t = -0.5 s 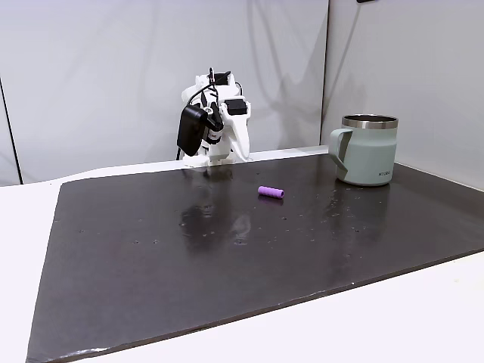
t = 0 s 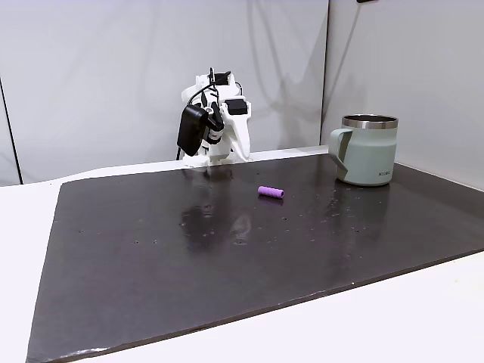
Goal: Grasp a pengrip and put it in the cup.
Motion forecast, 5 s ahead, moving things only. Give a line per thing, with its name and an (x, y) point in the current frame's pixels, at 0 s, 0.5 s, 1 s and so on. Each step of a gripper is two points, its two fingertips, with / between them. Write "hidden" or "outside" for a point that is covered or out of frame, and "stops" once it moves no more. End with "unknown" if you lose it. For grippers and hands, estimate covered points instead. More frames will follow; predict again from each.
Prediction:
purple pen grip: (271, 192) (271, 192) (271, 192) (271, 192) (271, 192) (271, 192) (273, 187) (286, 161) (300, 135) (310, 114) hidden
white robot gripper: (245, 161)/(248, 157) (249, 142)/(256, 139) (254, 123)/(265, 120) (254, 124)/(269, 123) (255, 154)/(273, 153) (261, 178)/(278, 174) (262, 188)/(278, 183) (277, 164)/(292, 158) (293, 140)/(305, 134) (310, 118)/(322, 112) (333, 109)/(349, 102)

